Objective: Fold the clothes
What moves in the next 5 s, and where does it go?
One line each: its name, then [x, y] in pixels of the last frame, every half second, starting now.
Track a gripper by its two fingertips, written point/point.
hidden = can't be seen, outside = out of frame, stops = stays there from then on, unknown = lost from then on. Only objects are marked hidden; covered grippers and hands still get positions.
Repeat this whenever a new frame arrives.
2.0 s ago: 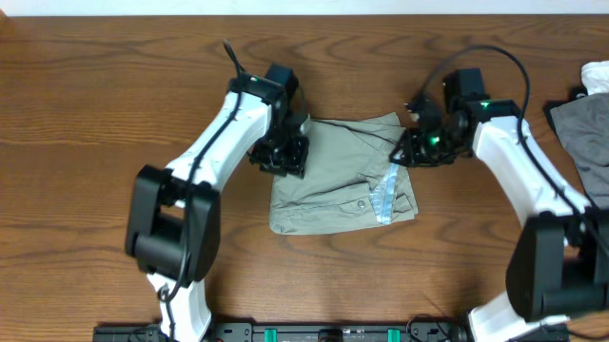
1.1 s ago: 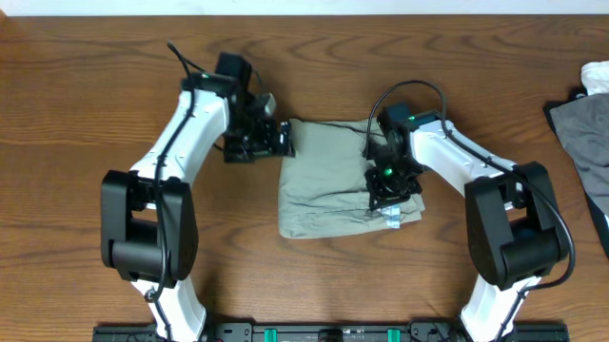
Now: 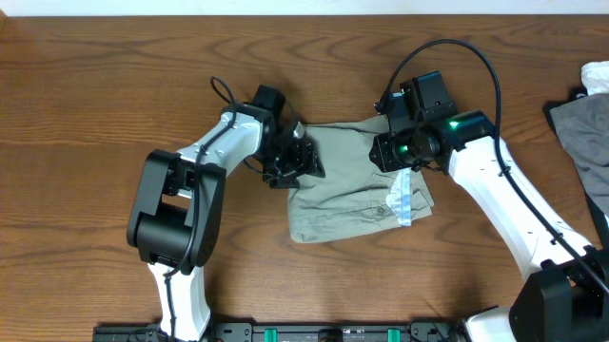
folded khaki shorts: [356, 181] [358, 183] [363, 180] [318, 147] [208, 104] [187, 95] [187, 95] [199, 99] [202, 101] [196, 102] [182, 104]
robot's left gripper: [301, 185]/[325, 176] [273, 181]/[300, 167] [313, 190]/[315, 190] [269, 114]/[269, 114] [147, 123]/[152, 118] [154, 149]/[157, 147] [158, 113]/[159, 113] [219, 131]/[220, 131] [224, 111]/[226, 110] [201, 111]/[202, 111] [162, 110]/[163, 109]
robot's right gripper: [371, 156]/[383, 153] [373, 164]/[385, 162] [372, 174]/[380, 174] [378, 165]/[385, 165] [378, 156]/[385, 156] [377, 156]/[384, 156] [375, 149]/[383, 149] [375, 150]/[383, 150] [373, 151]/[381, 151] stops

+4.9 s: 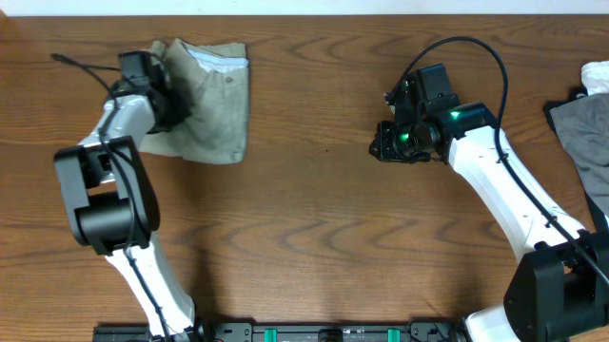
folded khaki shorts: [191, 103] [164, 106] stops
gray garment: [588, 144] [588, 144] [588, 144] [588, 144] [588, 144] [588, 144] [588, 144] [574, 160] [490, 131] [467, 120] [514, 147]
robot's left gripper: [174, 109]/[175, 108] [142, 111]/[154, 105] [139, 70]/[173, 61] [279, 106]/[313, 121] [279, 115]/[314, 132] [276, 115]/[312, 132] [276, 115]/[312, 133] [243, 108]/[281, 120] [206, 97]/[248, 106] [250, 106]/[287, 117] [224, 110]/[265, 119]
robot's right gripper: [371, 149]/[378, 150] [363, 141]/[381, 143] [441, 105]/[469, 114] [590, 187]/outside outside outside outside outside [484, 60]/[484, 60] [427, 36]/[427, 36] [531, 90]/[531, 90]

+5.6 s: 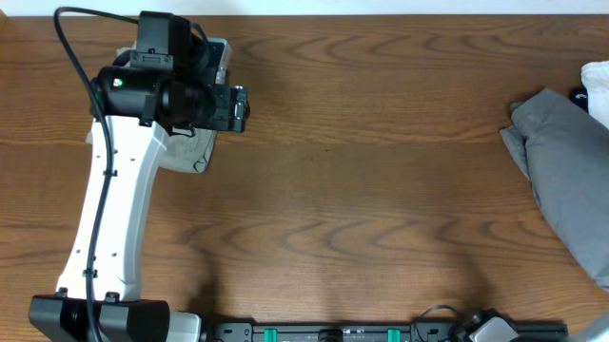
robot's left gripper: [206, 106]/[248, 111] [190, 104]/[233, 109] [114, 104]/[178, 103] [116, 103]/[179, 102] [116, 103]/[179, 102] [116, 103]/[179, 102] [116, 103]/[179, 102] [116, 103]/[179, 102] [116, 103]/[179, 102] [100, 106]/[168, 104] [111, 179]/[176, 175]
robot's right gripper: outside [493, 111]/[512, 121] [457, 85]/[499, 86] [467, 77]/[499, 100] [484, 87]/[535, 96] [460, 186]/[522, 176] [439, 199]/[491, 192] stops

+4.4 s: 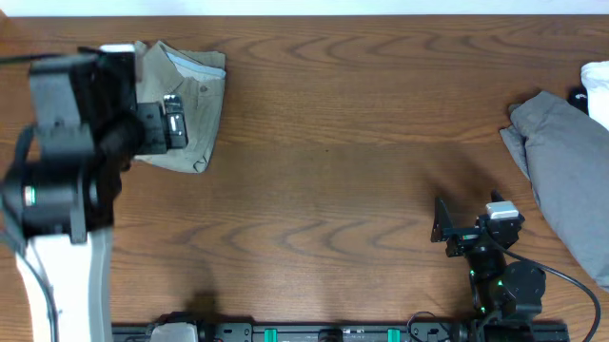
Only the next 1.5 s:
robot's left gripper: [109, 108]/[174, 107] [107, 165]/[173, 161] [129, 203]/[189, 199] [150, 198]/[203, 194]

